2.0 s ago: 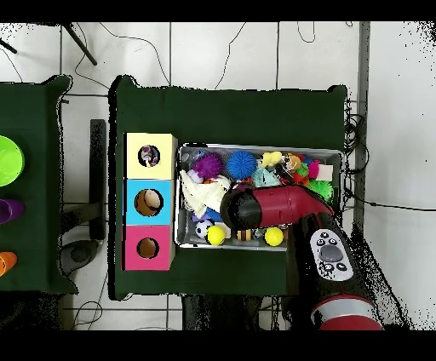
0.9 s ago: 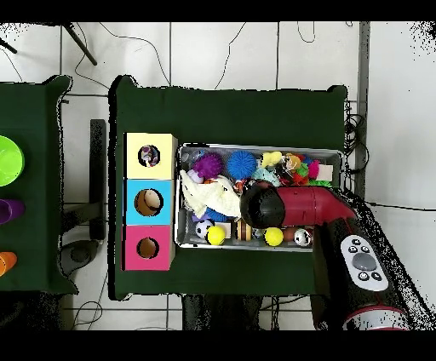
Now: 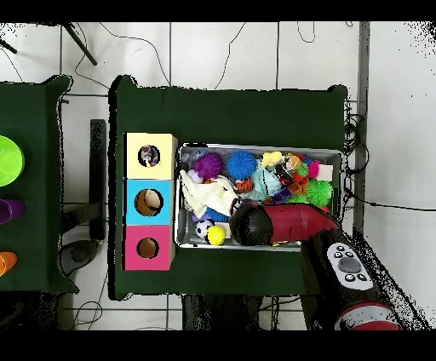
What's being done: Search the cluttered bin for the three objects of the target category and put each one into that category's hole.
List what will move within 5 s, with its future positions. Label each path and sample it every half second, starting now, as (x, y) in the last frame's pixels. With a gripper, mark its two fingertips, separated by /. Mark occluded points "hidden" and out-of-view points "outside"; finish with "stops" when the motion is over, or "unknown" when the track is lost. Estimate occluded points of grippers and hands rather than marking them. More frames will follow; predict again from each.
gripper: (248, 205)/(248, 205) (244, 202)/(244, 202) (241, 200)/(241, 200) (251, 205)/(251, 205) (266, 205)/(266, 205) (264, 207)/(264, 207) (258, 207)/(258, 207) (258, 206)/(258, 206) (253, 202)/(253, 202) (250, 201)/(250, 201) (247, 206)/(247, 206)

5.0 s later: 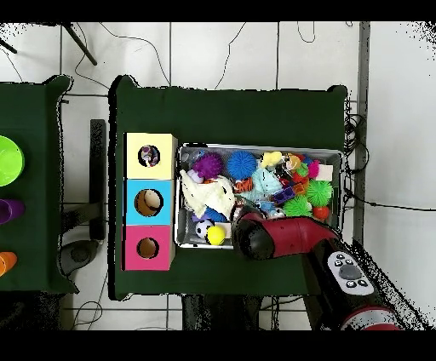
gripper: (247, 206)/(247, 206) (247, 205)/(247, 205) (238, 201)/(251, 204) (234, 208)/(247, 211) (232, 211)/(245, 213) (230, 212)/(243, 214) (233, 208)/(246, 210) (241, 207)/(254, 209) (248, 208)/(261, 211) (245, 205)/(258, 208) (237, 197)/(251, 199)

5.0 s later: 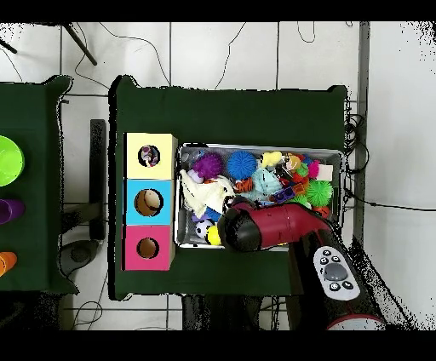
gripper: (237, 197)/(251, 199) (238, 196)/(252, 198) (241, 195)/(254, 197) (245, 194)/(258, 196) (250, 193)/(263, 195) (250, 195)/(263, 197) (250, 194)/(263, 196) (250, 196)/(263, 198) (252, 198)/(266, 200) (253, 199)/(266, 201) (256, 200)/(269, 202)

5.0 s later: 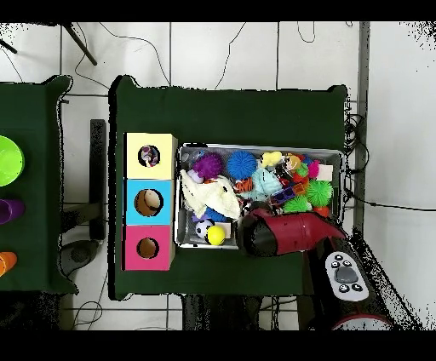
gripper: (256, 200)/(269, 202) (254, 201)/(267, 204) (253, 201)/(266, 203) (252, 199)/(264, 202) (250, 199)/(263, 201) (249, 197)/(262, 200) (246, 195)/(259, 198) (246, 194)/(258, 197) (244, 194)/(257, 197) (239, 195)/(252, 198) (239, 200)/(251, 203)

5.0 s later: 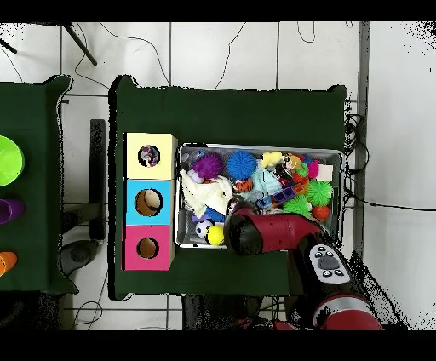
gripper: (239, 200)/(251, 202) (240, 207)/(252, 209) (242, 209)/(254, 211) (242, 207)/(254, 209) (240, 205)/(252, 206) (245, 205)/(248, 205) (249, 206)/(249, 206) (251, 205)/(251, 205) (253, 213)/(253, 213) stops

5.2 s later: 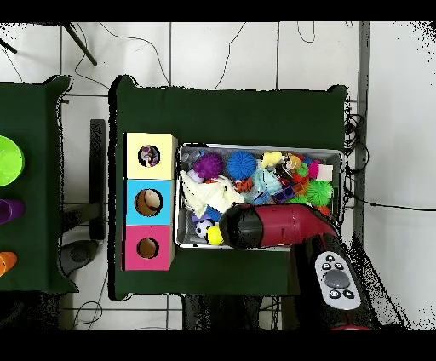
gripper: (252, 211)/(252, 211) (251, 212)/(251, 212) (244, 213)/(244, 213) (238, 212)/(238, 212) (237, 207)/(237, 207) (237, 196)/(237, 196) (236, 179)/(236, 179) (234, 169)/(234, 169) (227, 166)/(227, 166) (216, 165)/(216, 165) (204, 165)/(204, 165)

